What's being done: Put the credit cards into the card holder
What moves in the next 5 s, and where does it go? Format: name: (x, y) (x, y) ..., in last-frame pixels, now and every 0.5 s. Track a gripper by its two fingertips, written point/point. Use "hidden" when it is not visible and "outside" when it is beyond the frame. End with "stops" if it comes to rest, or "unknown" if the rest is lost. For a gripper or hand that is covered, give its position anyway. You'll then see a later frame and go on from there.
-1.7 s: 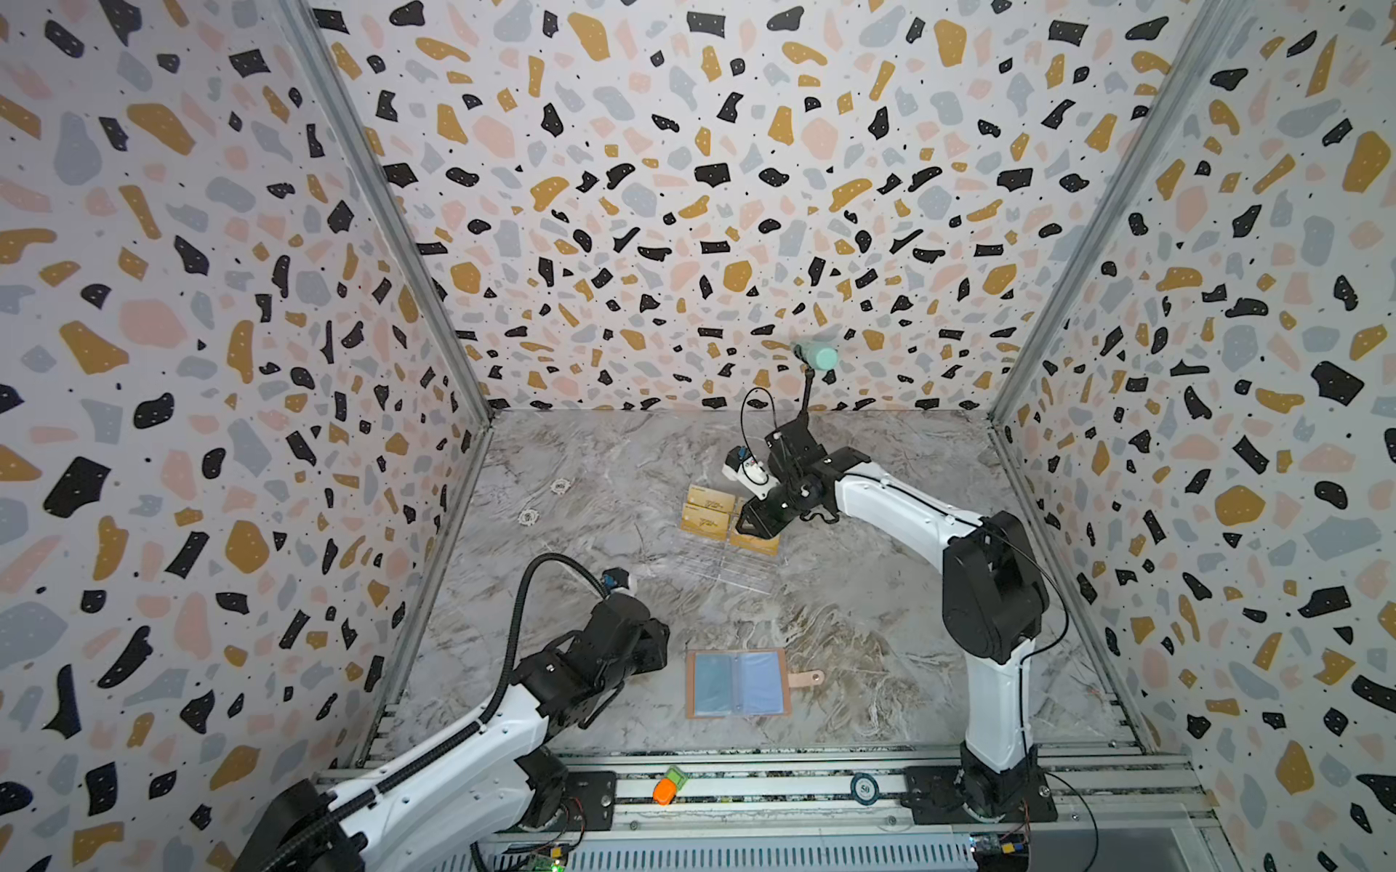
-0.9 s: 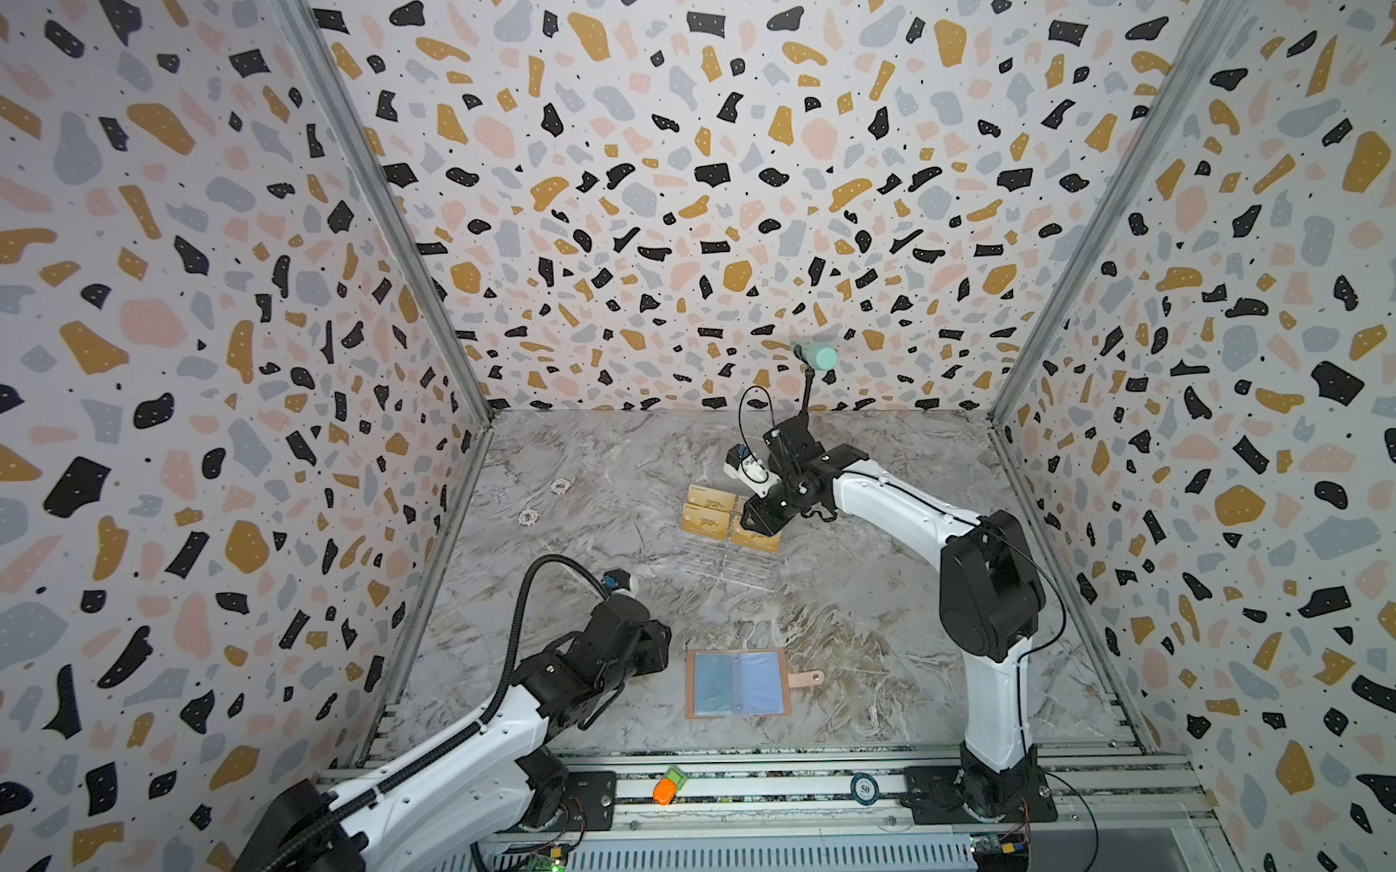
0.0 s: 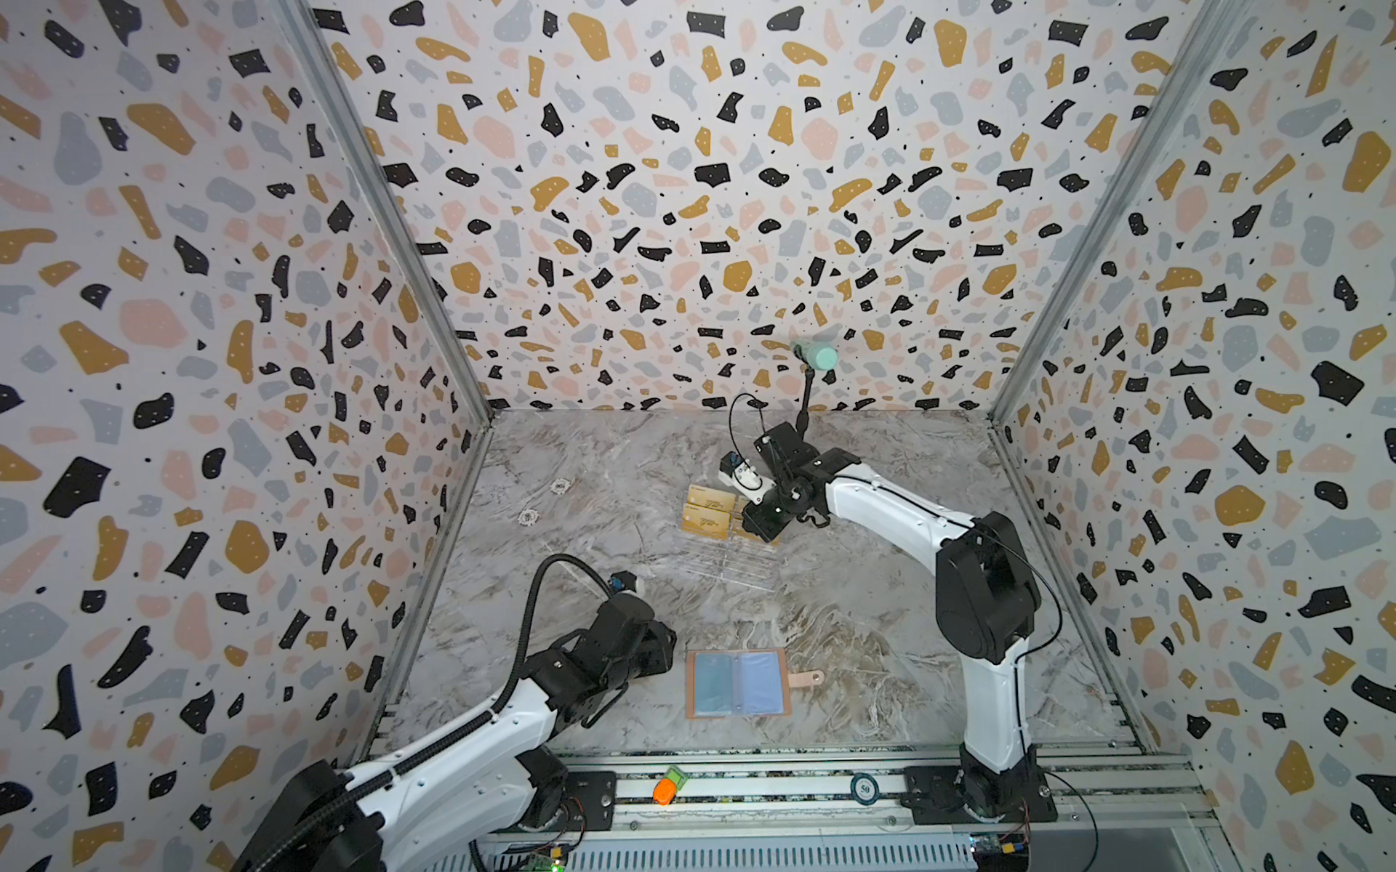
gold credit card: (755, 528) (755, 525) (755, 522) (758, 540) (756, 633) (753, 685) stops
robot's left gripper: (653, 640)/(673, 636) (653, 640)/(673, 636) (656, 633)/(676, 629) (660, 629)/(678, 624) (685, 643)/(698, 640) (698, 662)/(702, 662) stops
robot's right gripper: (742, 526)/(747, 522) (745, 526)/(745, 526) (744, 520)/(744, 520) (747, 513)/(747, 513) (753, 637)/(753, 637) (755, 671)/(755, 671) stops

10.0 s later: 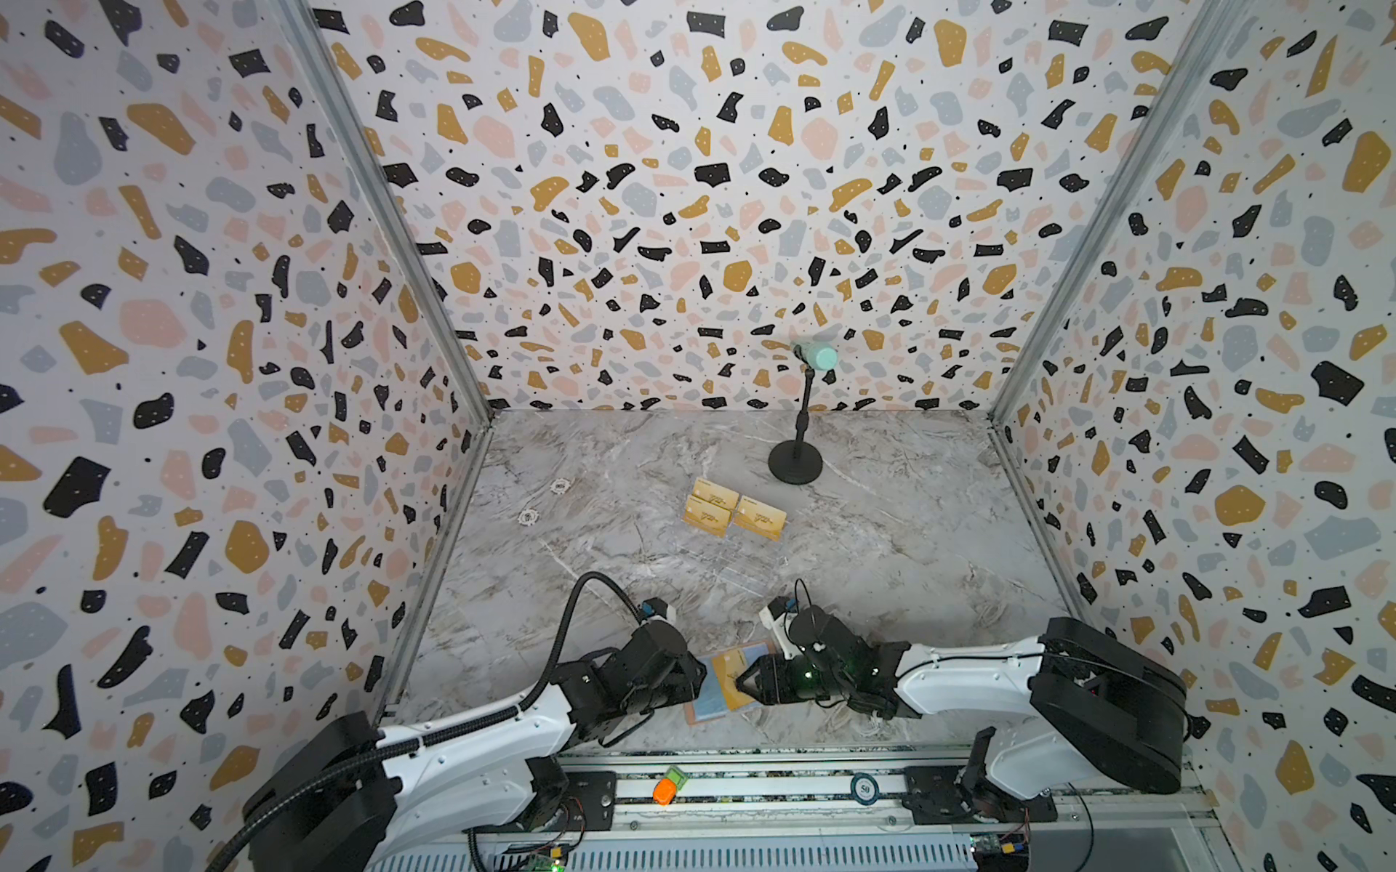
robot's right gripper: (737, 684)/(753, 683) (731, 684)/(747, 684) (723, 681)/(739, 681) (717, 680)/(732, 679) (714, 680)/(728, 679) (721, 680)/(736, 677) (722, 658)/(725, 657) (724, 674)/(724, 674) stops

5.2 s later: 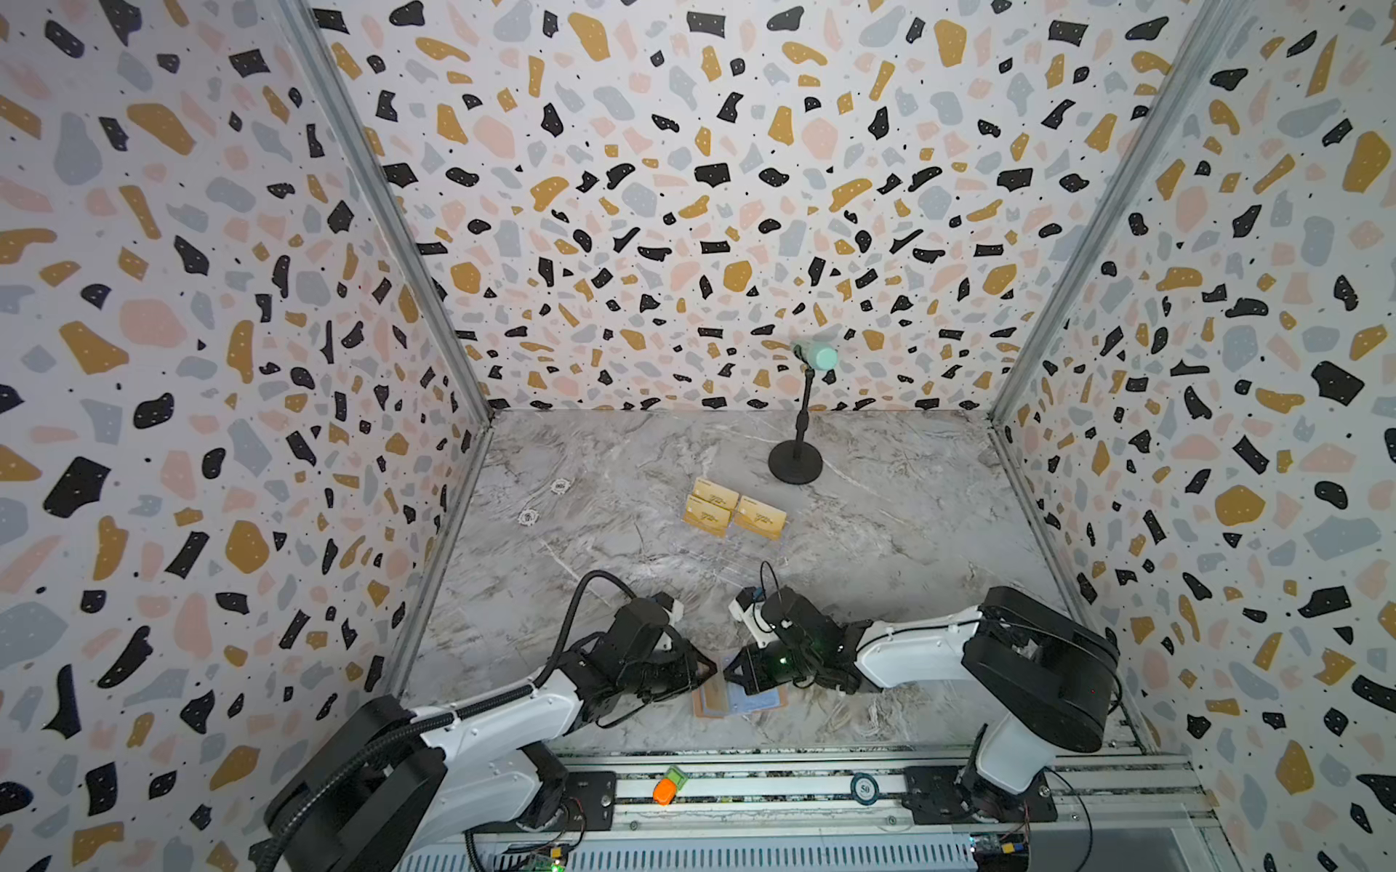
pink card holder with blue sleeves: (735, 680) (722, 674) (703, 670) (703, 667) (714, 667) stops
robot's left gripper: (707, 673)/(716, 669) (695, 657)/(699, 656) (668, 651)/(674, 650) (678, 650)/(699, 648) (711, 647)/(737, 642) (717, 653)/(738, 647) (712, 653)/(730, 645) (714, 651)/(730, 642) (698, 635)/(714, 629) (686, 663)/(701, 661) (692, 665)/(710, 663)
robot's right gripper: (724, 675)/(724, 675) (730, 653)/(730, 653) (739, 642)/(740, 641) (735, 643)/(736, 643) (743, 641)/(744, 641) (740, 662)/(740, 662) (730, 676)/(731, 676) (724, 666)/(725, 666) stops

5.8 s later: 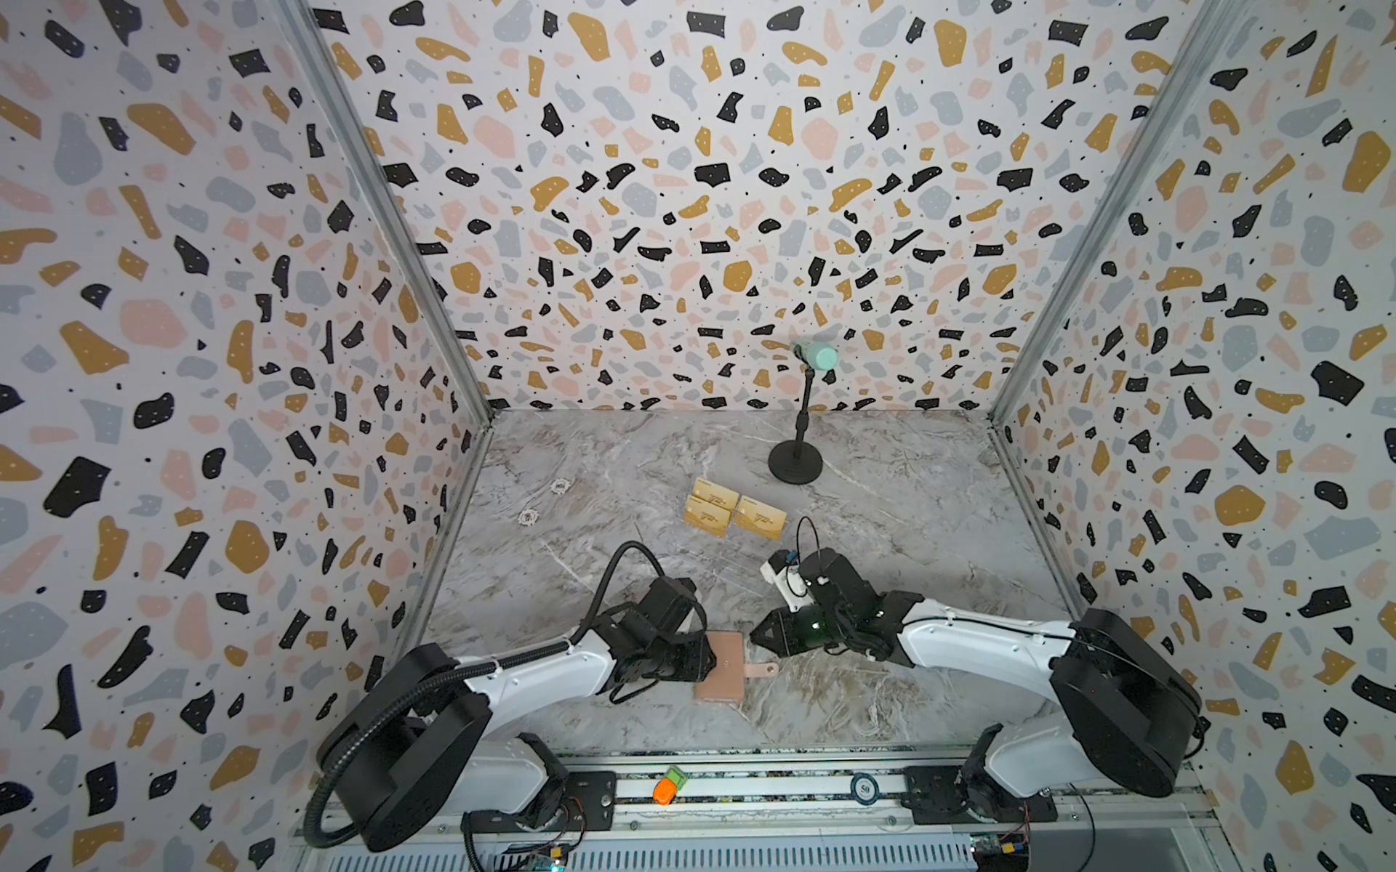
robot's right gripper: (752, 636)/(756, 635) (779, 671)/(787, 671) (773, 672)/(778, 672) (770, 667)/(774, 667) (770, 667)/(771, 667) (770, 666)/(770, 666) (741, 656)/(741, 656) (732, 657)/(732, 657) (735, 652)/(735, 652) (742, 655)/(742, 655) (731, 658)/(731, 658)

